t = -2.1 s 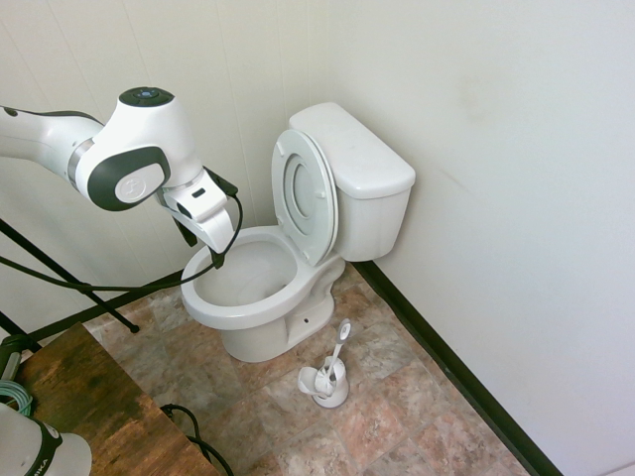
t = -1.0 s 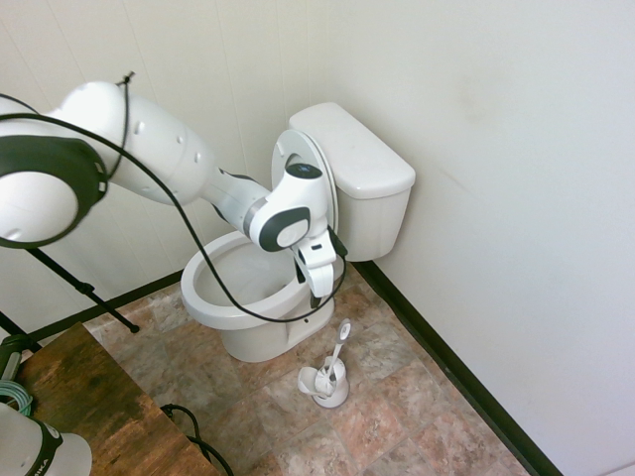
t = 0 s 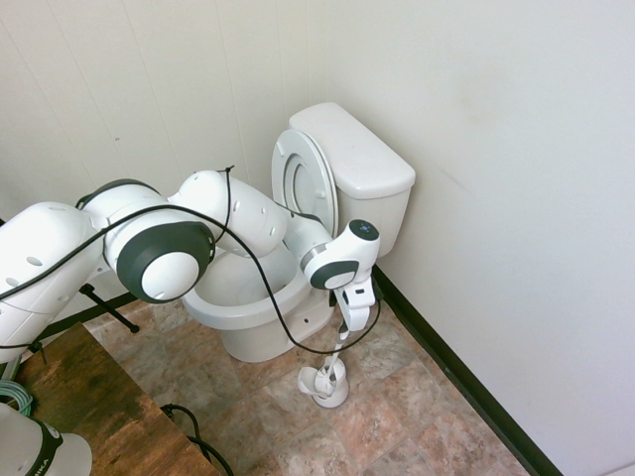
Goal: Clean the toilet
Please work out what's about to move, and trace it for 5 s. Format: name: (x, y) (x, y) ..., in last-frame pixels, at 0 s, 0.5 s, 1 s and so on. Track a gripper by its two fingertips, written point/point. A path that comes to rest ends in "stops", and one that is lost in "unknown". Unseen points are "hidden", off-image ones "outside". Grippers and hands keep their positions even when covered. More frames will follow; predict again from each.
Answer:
white toilet brush: (333, 359) (333, 359) (333, 359) (333, 359) (333, 359) (334, 360) (332, 367) (321, 365) (310, 347) (281, 301) (241, 257)
robot gripper: (342, 332)/(332, 305) (343, 341)/(334, 314) (345, 342)/(336, 316) (347, 340)/(339, 319) (347, 334)/(344, 324) (348, 335)/(346, 329) (339, 352)/(337, 345) (324, 354)/(322, 347) (314, 330)/(312, 322) (276, 277)/(273, 270) (231, 230)/(227, 224)

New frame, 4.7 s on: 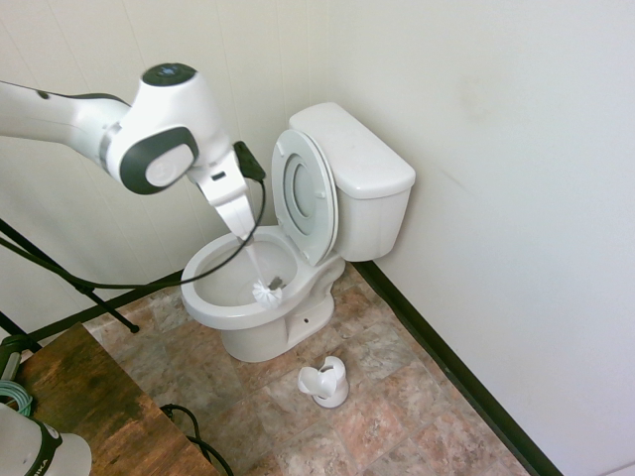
white toilet brush: (257, 268) (226, 248) (237, 240) (250, 236) (261, 240) (255, 240) (241, 247) (219, 267) (239, 283) (255, 270) (270, 257)
robot gripper: (247, 241)/(243, 235) (216, 220)/(212, 214) (227, 211)/(224, 205) (243, 206)/(240, 201) (255, 211)/(252, 206) (250, 211)/(247, 206) (233, 216)/(230, 211) (213, 235)/(210, 229) (236, 255)/(234, 249) (254, 242)/(252, 236) (273, 228)/(271, 222)

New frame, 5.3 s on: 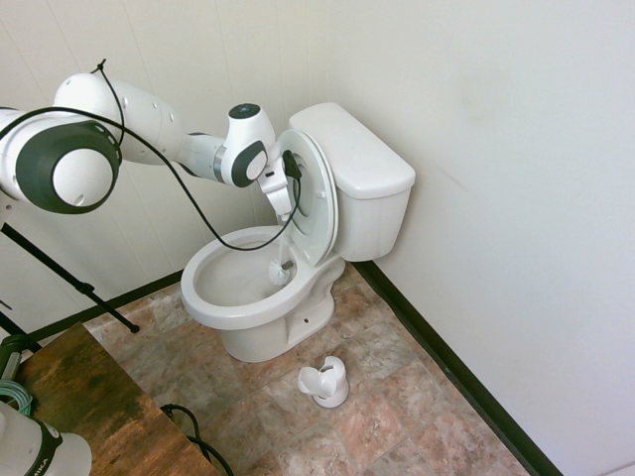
white toilet brush: (281, 248) (265, 237) (255, 226) (271, 224) (307, 271) (323, 303) (326, 335) (326, 342) (326, 349) stops
robot gripper: (286, 219)/(284, 213) (267, 208)/(265, 202) (253, 191)/(250, 185) (265, 182)/(261, 176) (298, 232)/(294, 224) (315, 266)/(312, 258) (321, 302)/(318, 295) (320, 310)/(317, 302) (319, 317)/(317, 309) (321, 321)/(319, 314) (323, 325)/(321, 317)

